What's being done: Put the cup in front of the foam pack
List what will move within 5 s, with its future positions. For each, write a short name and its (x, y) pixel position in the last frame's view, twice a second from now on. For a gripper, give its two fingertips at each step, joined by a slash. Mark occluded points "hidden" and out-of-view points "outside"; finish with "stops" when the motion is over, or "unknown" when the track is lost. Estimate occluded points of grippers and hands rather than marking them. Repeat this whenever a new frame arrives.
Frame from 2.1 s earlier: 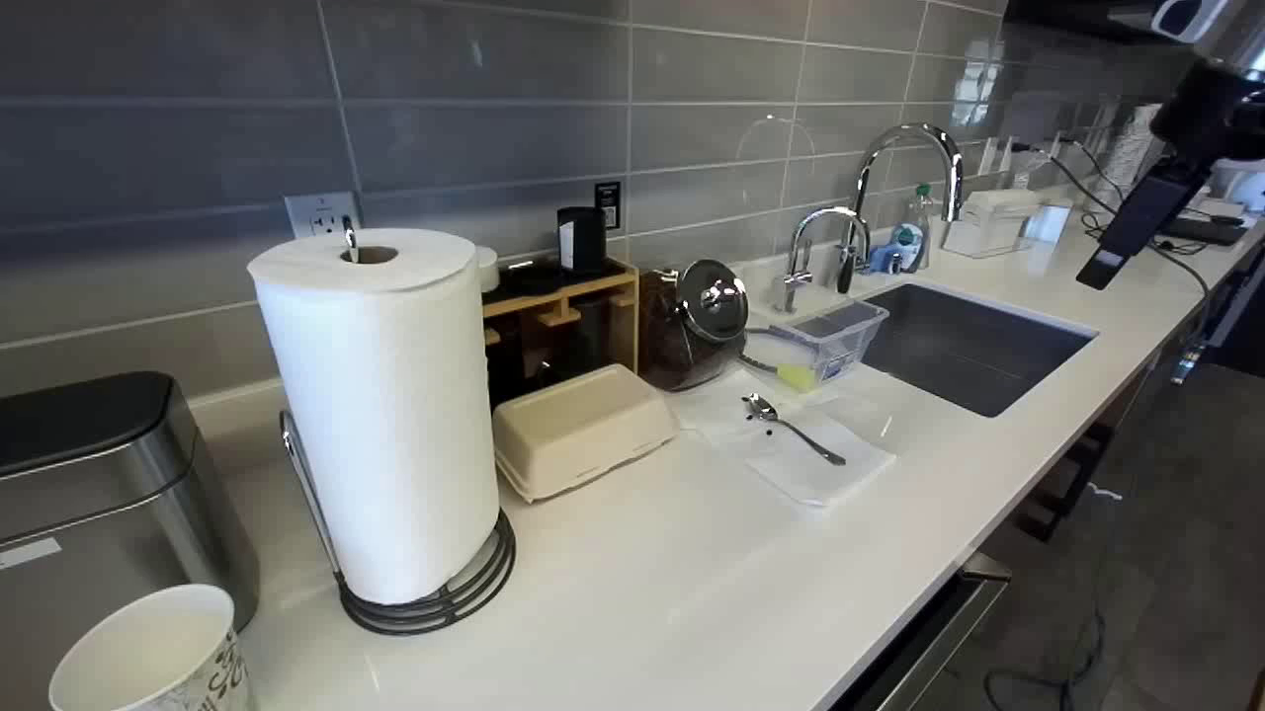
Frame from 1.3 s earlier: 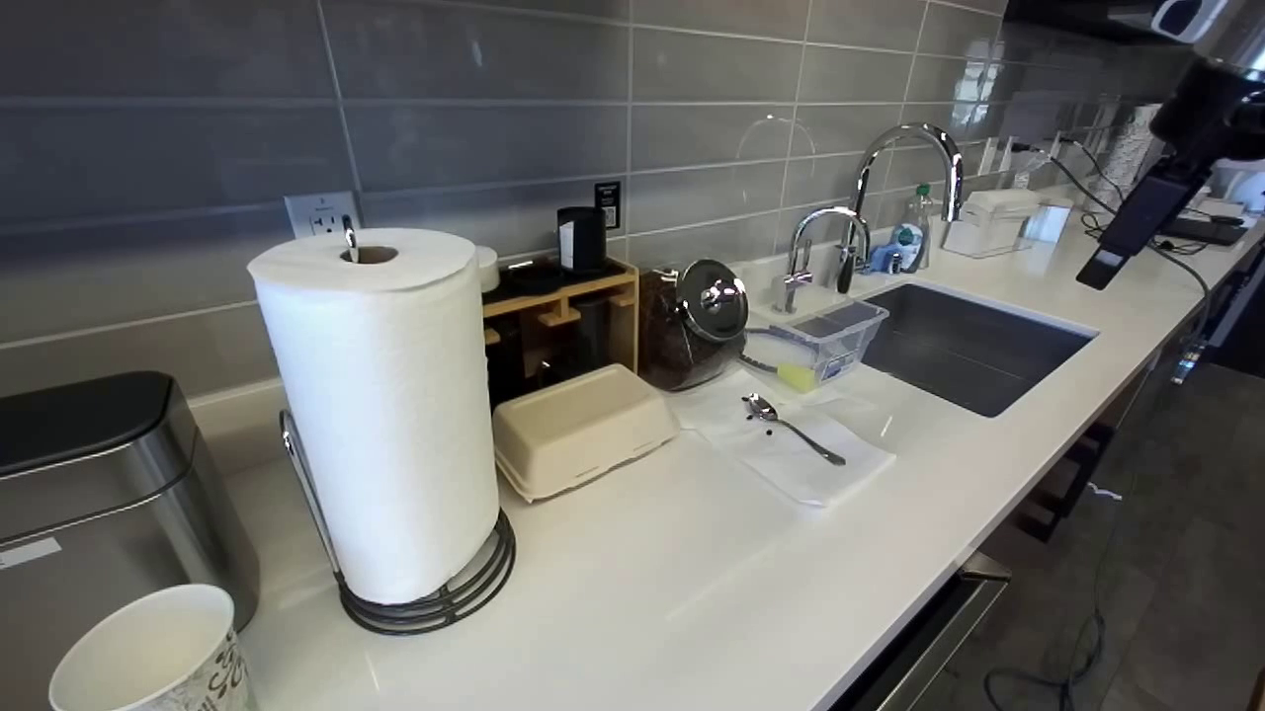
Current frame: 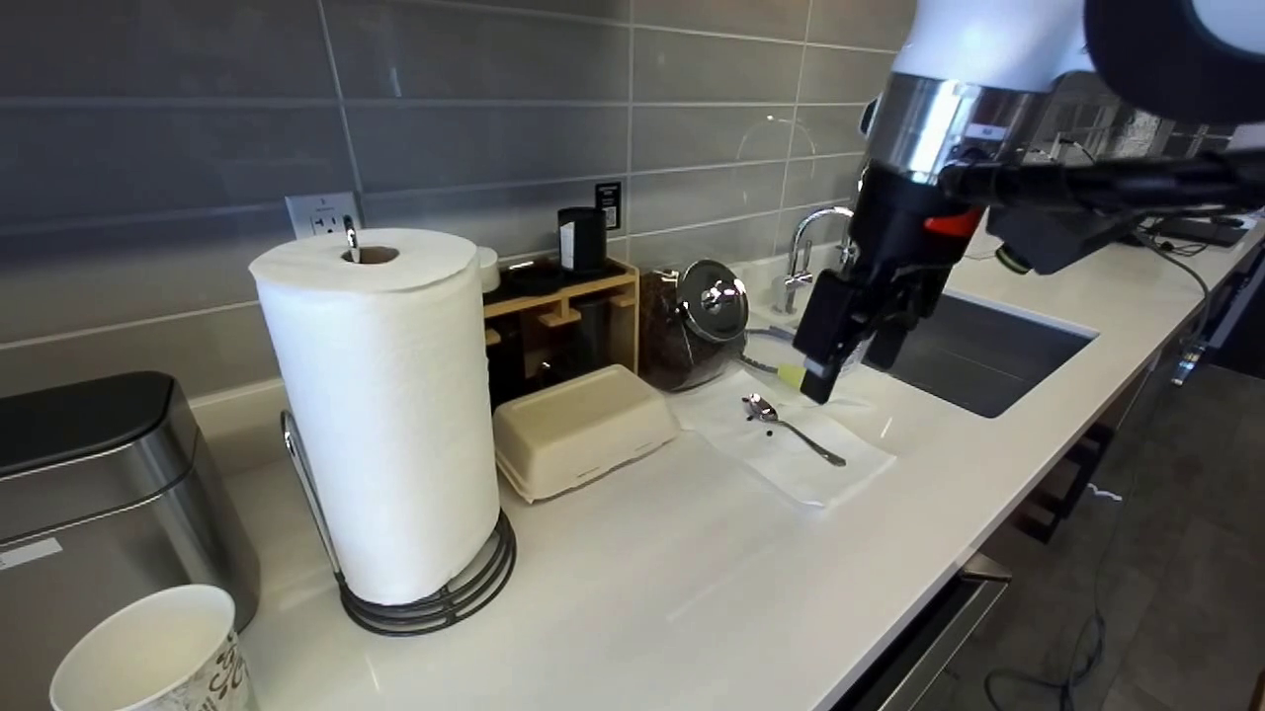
gripper: (877, 363)/(818, 395) (797, 411)/(709, 443) (783, 408)/(696, 437) (759, 423)/(664, 450) (657, 466)/(542, 483) (508, 535)/(370, 547) (350, 645)/(172, 678) (322, 648)/(137, 684) (321, 645)/(140, 670) (335, 624)/(179, 616) (324, 656)/(173, 636)

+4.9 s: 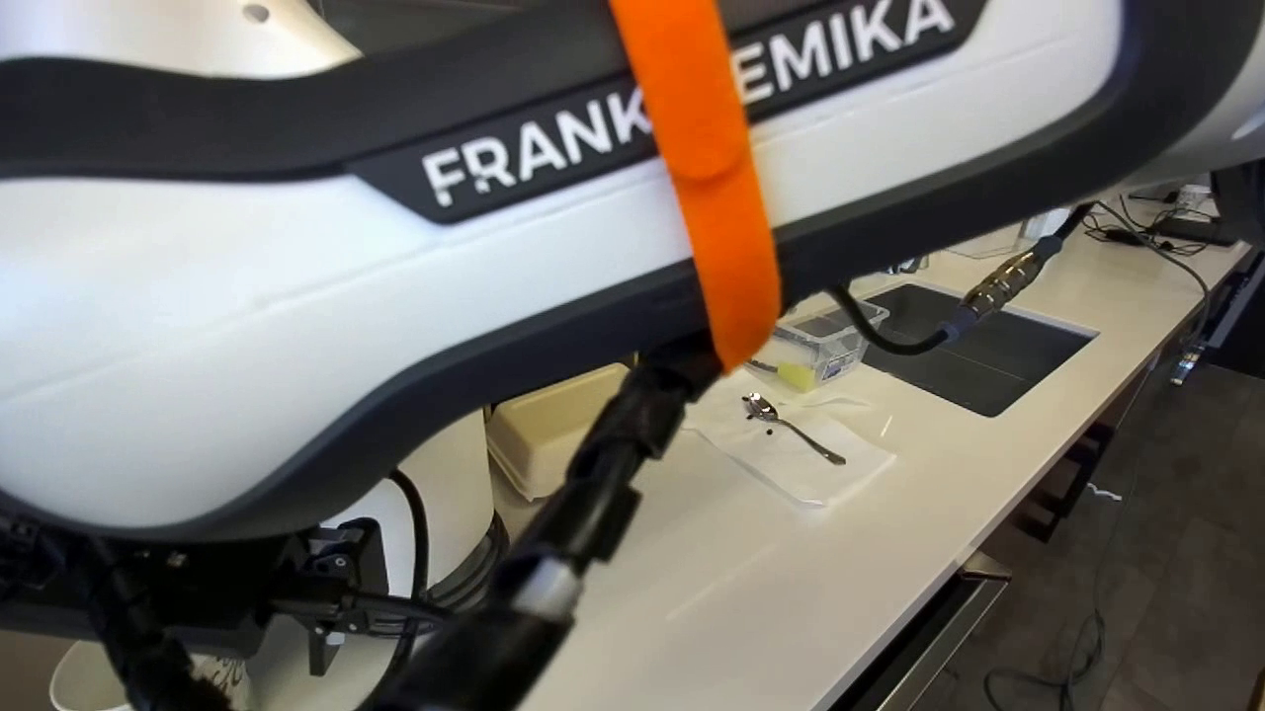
patterned paper cup: (160, 671) (160, 671) hidden hidden hidden hidden hidden hidden (480, 648) (583, 589) (708, 567)
gripper: (323, 651)/(171, 633) (323, 663)/(178, 644) (311, 666)/(175, 644) (275, 674)/(201, 663) (225, 670)/(218, 669) (200, 695)/(193, 694) (276, 696)/(269, 695) (403, 679)/(396, 680) (533, 597)/(528, 599) (636, 545)/(631, 546) (756, 530)/(752, 531)

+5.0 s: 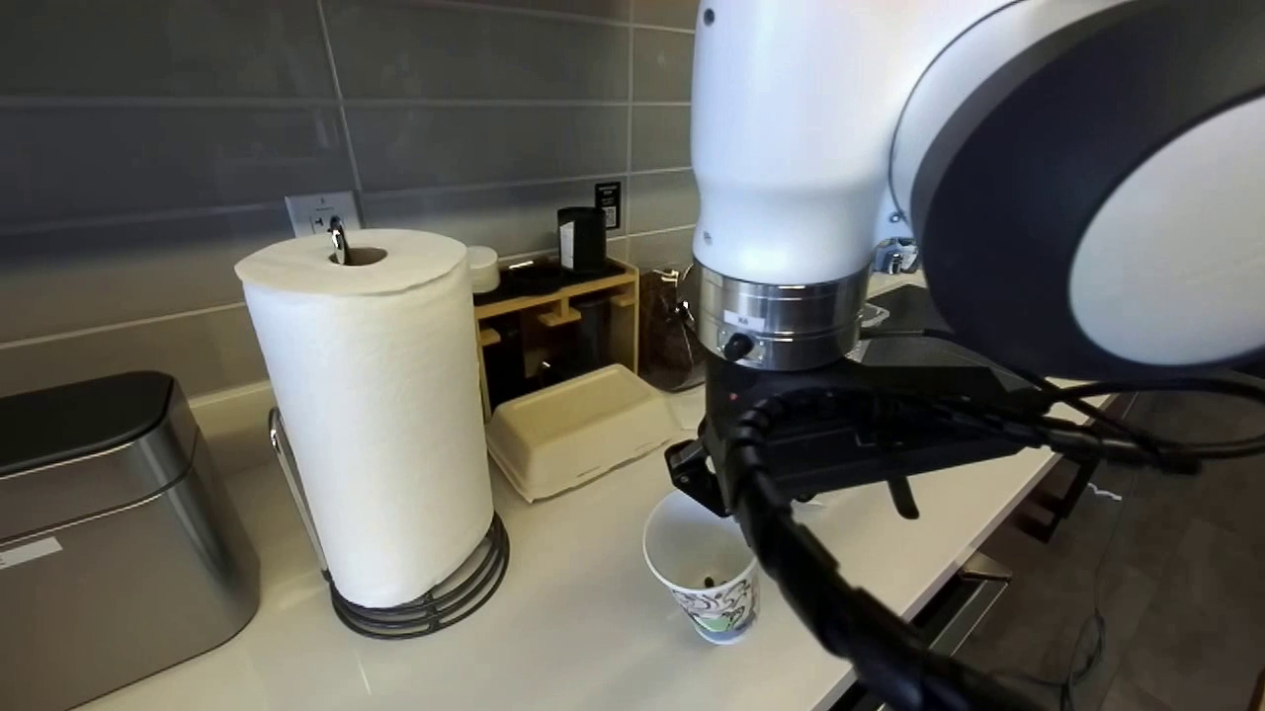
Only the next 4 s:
patterned paper cup: (708, 567) (714, 559) (716, 500) (733, 460) (743, 435) (738, 440) (715, 431) stops
gripper: (756, 530)/(752, 531) (765, 534)/(760, 535) (761, 465)/(756, 465) (774, 425)/(770, 424) (787, 421)/(783, 420) (778, 427)/(775, 426) (754, 418)/(751, 417) (752, 425)/(748, 424) (786, 414)/(740, 404)

